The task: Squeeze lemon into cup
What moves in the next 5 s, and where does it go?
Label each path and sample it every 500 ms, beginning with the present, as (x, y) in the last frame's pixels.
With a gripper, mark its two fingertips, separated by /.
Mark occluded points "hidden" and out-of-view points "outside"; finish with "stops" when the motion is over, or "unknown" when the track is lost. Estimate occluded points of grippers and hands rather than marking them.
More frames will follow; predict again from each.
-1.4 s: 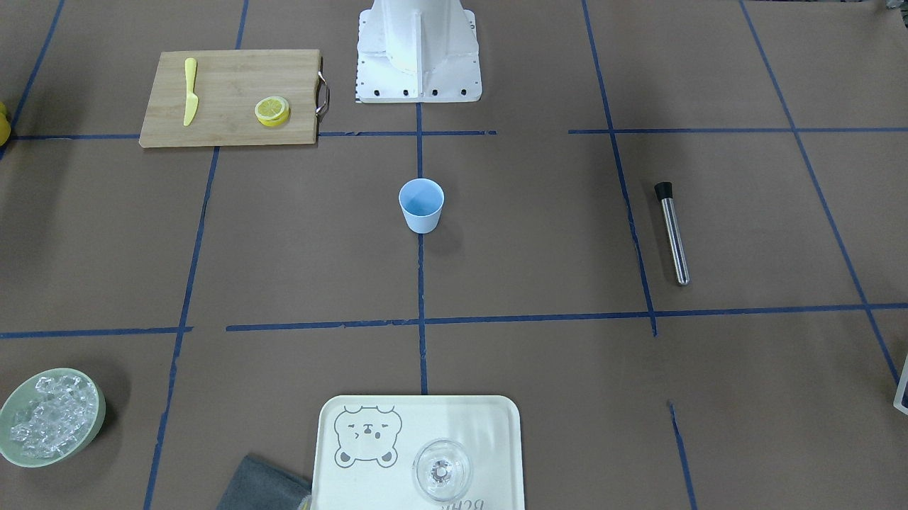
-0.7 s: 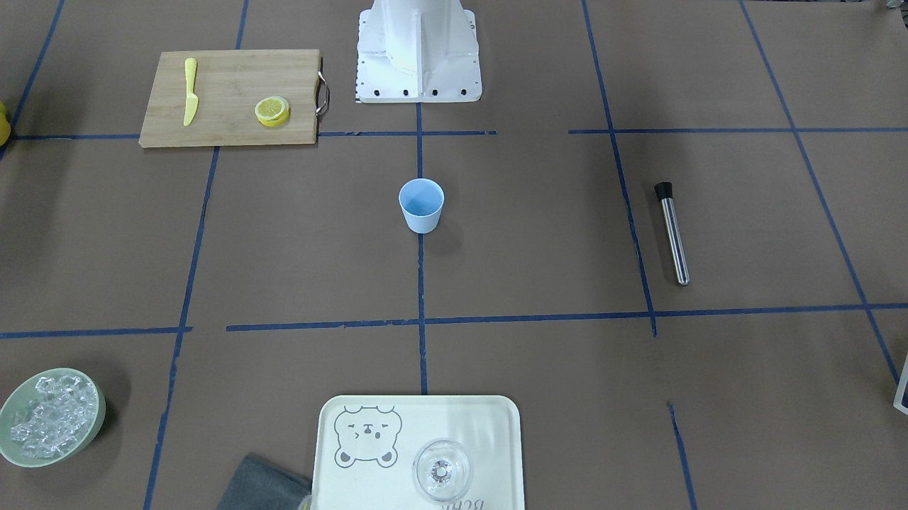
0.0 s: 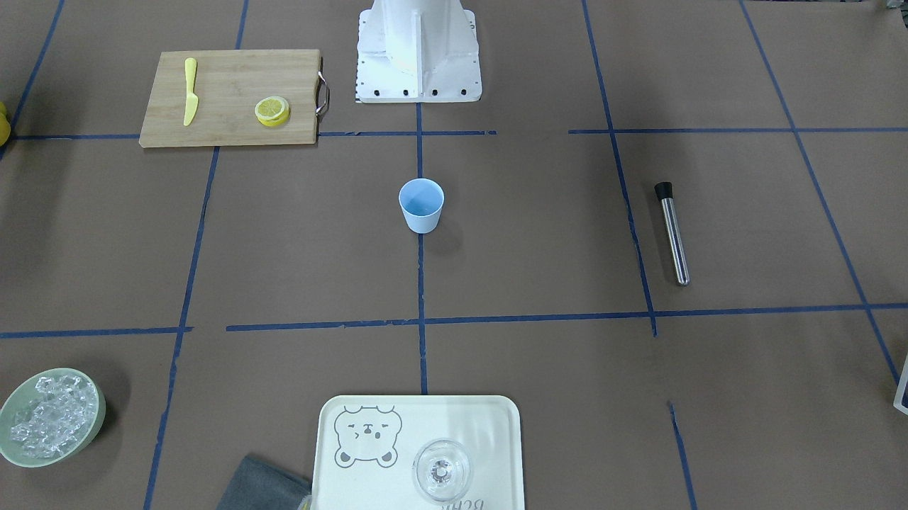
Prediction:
robot's right gripper: outside outside (14, 175)/outside (173, 142)/(115, 155) (261, 122)/(211, 127) (287, 115)/(242, 115) (292, 121)/(248, 121) (293, 121)/(251, 121) (290, 123)/(256, 123) stops

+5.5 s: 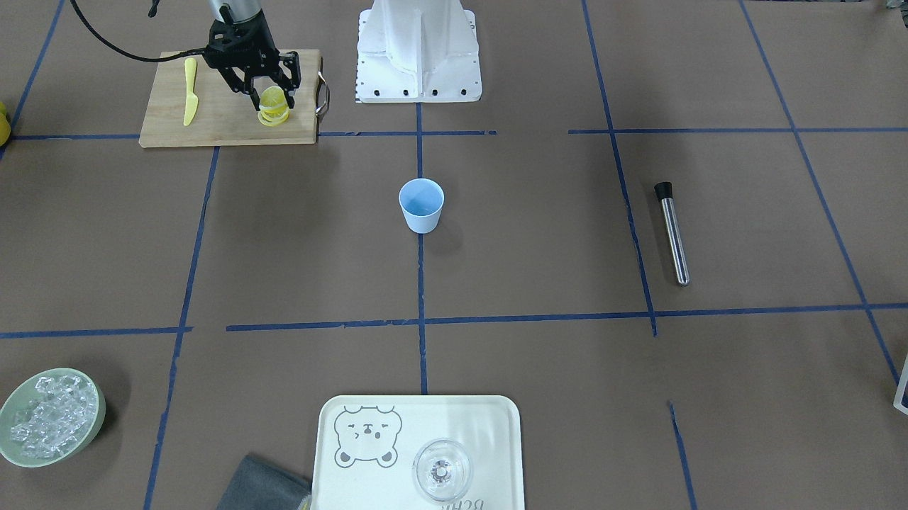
yellow lemon half: (272, 102) (290, 102) (307, 102) (325, 102) (372, 145) (414, 184) (417, 183) (420, 181) (420, 190) (421, 200) (421, 208)
robot's right gripper: (293, 116)/(263, 117) (294, 111)/(267, 113) (314, 113)/(287, 115) (356, 119)/(326, 119) (396, 162)/(363, 159) (431, 199)/(397, 196) (435, 198)/(403, 195) (433, 196)/(407, 193) (445, 190)/(400, 187) (448, 188)/(395, 186) (407, 202)/(349, 207)

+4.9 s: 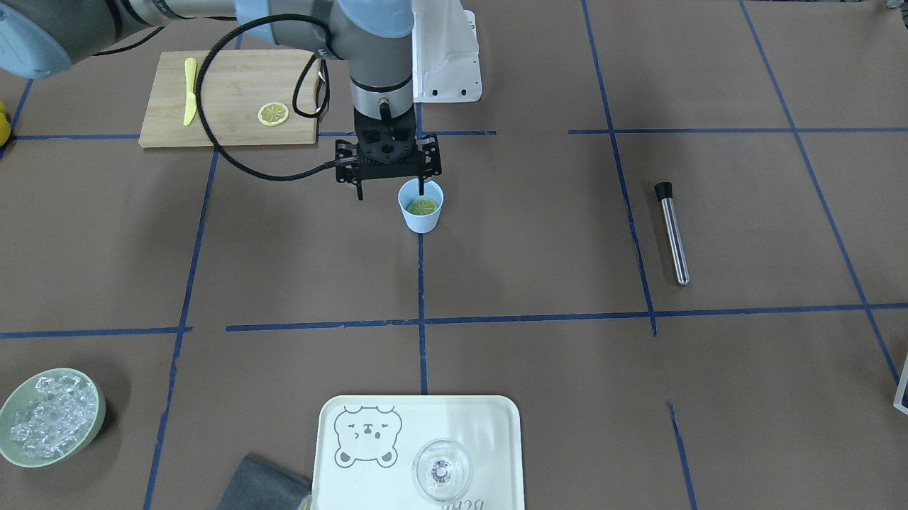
robot's left gripper: outside outside outside outside outside/(871, 190) (825, 241)/(770, 224) (740, 270)/(707, 266) (709, 273)/(677, 270) (697, 272)/(665, 269) (690, 272)/(666, 270) (682, 270)/(668, 268)
robot's right gripper: (420, 200)/(364, 203) (316, 229)/(252, 240) (157, 265)/(89, 272) outside outside outside stops

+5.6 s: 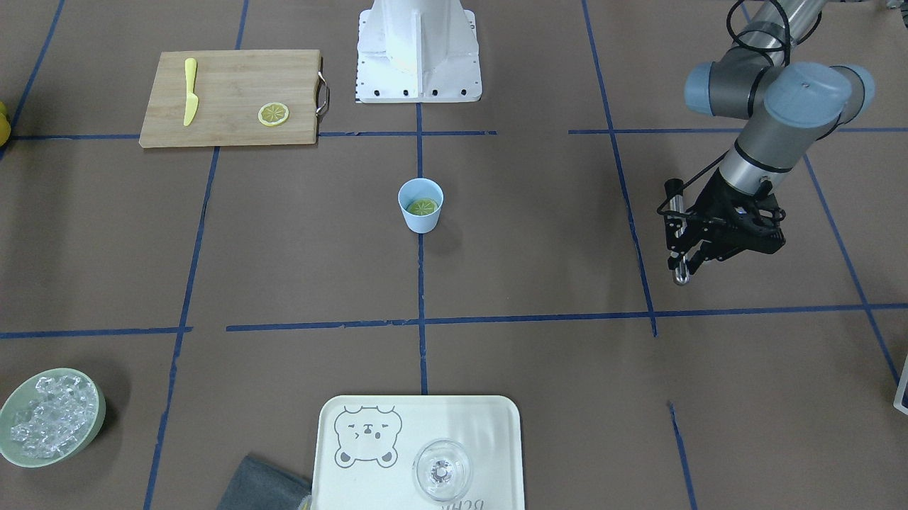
steel muddler with black tip: (677, 231) (673, 253) (618, 222) (559, 186) (505, 167) (457, 170) (423, 173) (422, 179) (423, 185) (445, 197) (466, 209)
robot's left gripper: (689, 278)/(673, 273) (661, 295)/(643, 284) (625, 255)/(607, 240) (578, 184)/(563, 167) (473, 132)/(462, 113) (431, 150)/(421, 133) (421, 159)/(411, 143) (423, 172)/(413, 157) (420, 172)/(410, 158) (419, 153)/(409, 138) (458, 175)/(445, 159)

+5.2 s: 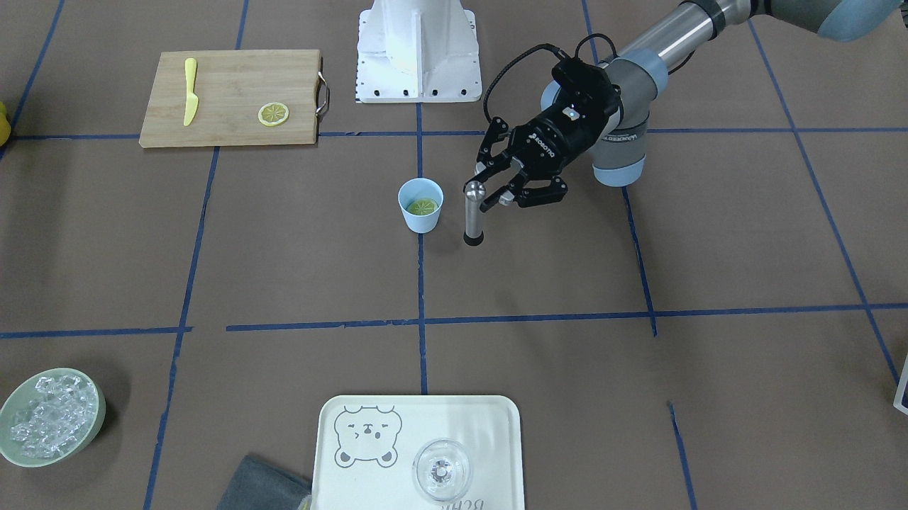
steel muddler with black tip: (474, 214) (546, 228) (618, 243) (671, 242) (706, 228) (709, 223) (692, 225) (676, 226) (669, 227) stops
robot's left gripper: (478, 208)/(464, 194) (513, 274)/(496, 262) (589, 287)/(571, 278) (699, 275)/(679, 269) (729, 262)/(711, 260) (732, 272)/(717, 272) (699, 267)/(684, 267) (684, 265)/(669, 265) (693, 265)/(660, 263) (735, 264)/(685, 257) outside/(885, 238)

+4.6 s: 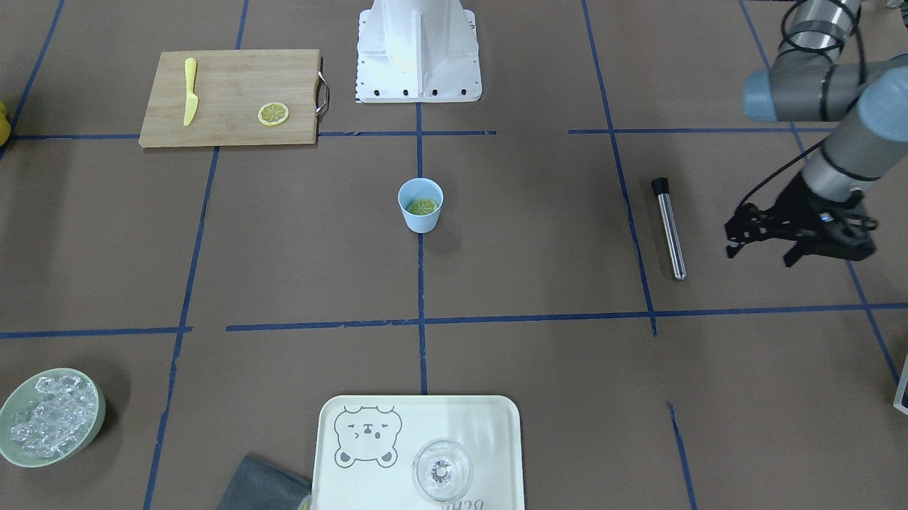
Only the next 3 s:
robot's left gripper: (778, 264)/(725, 256) outside outside outside outside stops

